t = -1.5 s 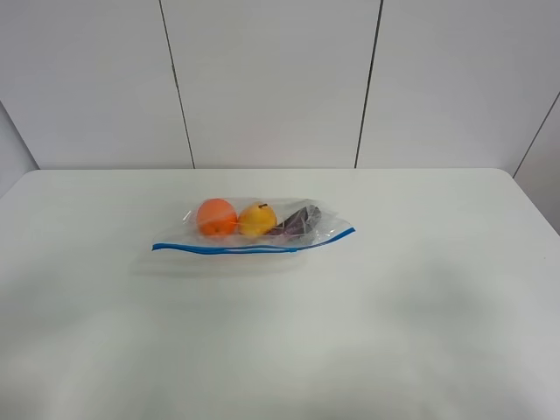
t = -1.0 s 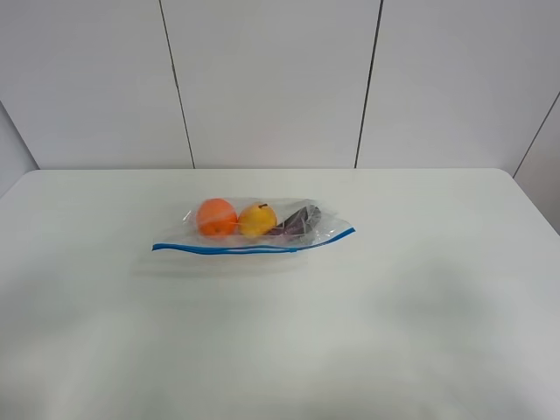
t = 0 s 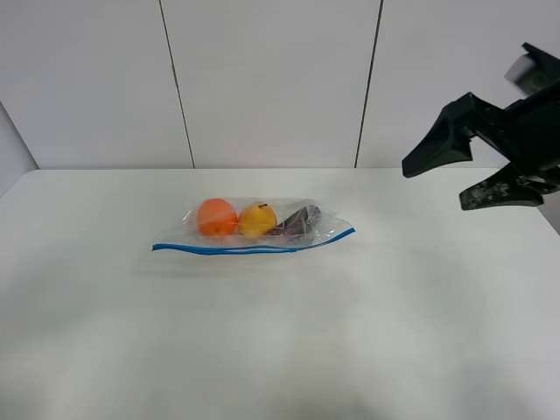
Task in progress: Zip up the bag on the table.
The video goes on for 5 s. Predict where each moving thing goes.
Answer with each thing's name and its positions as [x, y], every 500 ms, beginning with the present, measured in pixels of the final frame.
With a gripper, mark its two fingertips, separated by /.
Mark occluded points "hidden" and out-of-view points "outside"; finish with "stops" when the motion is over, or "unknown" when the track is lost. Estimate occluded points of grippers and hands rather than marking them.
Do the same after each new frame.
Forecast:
right gripper: [403, 170]/[461, 202] [383, 191]/[426, 220] [362, 212]/[391, 237] [349, 225]/[369, 247] [346, 228]/[362, 246] [344, 231]/[356, 245] [346, 233]/[352, 242] [347, 234]/[353, 244] [348, 235]/[356, 245] [346, 233]/[354, 243] [339, 231]/[346, 240]

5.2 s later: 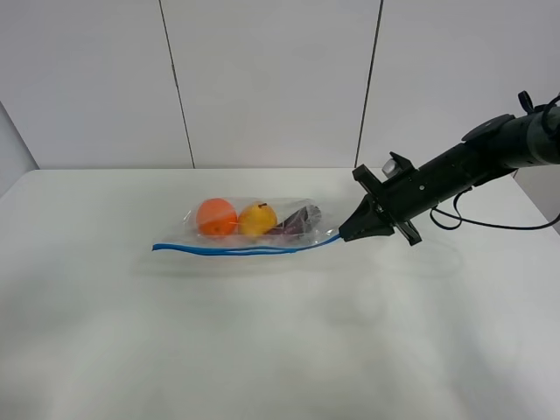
clear blue-zip bag of produce: [254, 228] [253, 228] [249, 213] stops
left gripper: outside outside outside outside outside outside [32, 123]/[42, 216] [162, 148]/[179, 232] [265, 185]/[265, 247] [286, 199]/[288, 242] [288, 213]/[290, 233]
right gripper: [339, 231]/[344, 239] [337, 228]/[341, 236] [333, 199]/[336, 207] stops

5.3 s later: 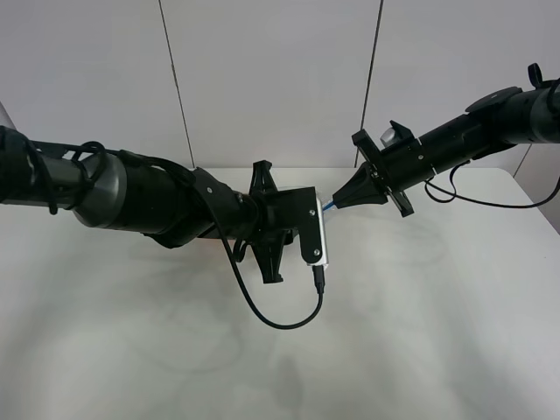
clear blue-zip bag of produce: [250, 213] [250, 212] [251, 211] [253, 208] stops
left gripper: [289, 220]/[291, 228] [287, 220]/[288, 224] [270, 211]/[271, 216] [236, 199]/[236, 203] [207, 188]/[208, 192] [192, 184]/[193, 188] [177, 186]/[178, 189] [162, 191]/[164, 195] [141, 188]/[144, 194] [148, 173]/[153, 182] [43, 231]/[99, 223]

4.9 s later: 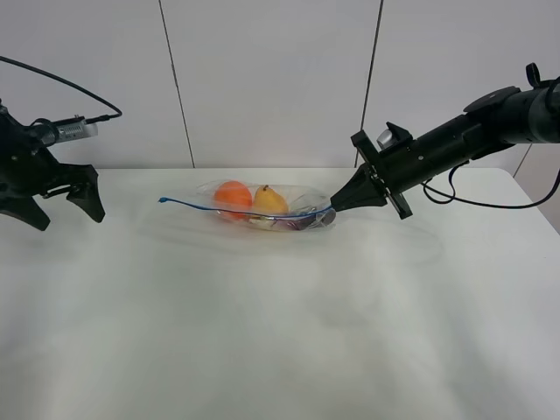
left gripper: [44, 230]/[100, 221] [36, 234]/[97, 232] [15, 266]/[55, 268] outside outside outside outside outside outside outside outside
right gripper: [331, 201]/[334, 209] [331, 201]/[334, 209] [331, 201]/[334, 209] [331, 201]/[334, 209] [331, 201]/[334, 209] [331, 201]/[334, 209] [343, 202]/[380, 224] [417, 196]/[468, 201] [461, 211]/[524, 212] [492, 266]/[551, 268] [509, 338]/[558, 342]

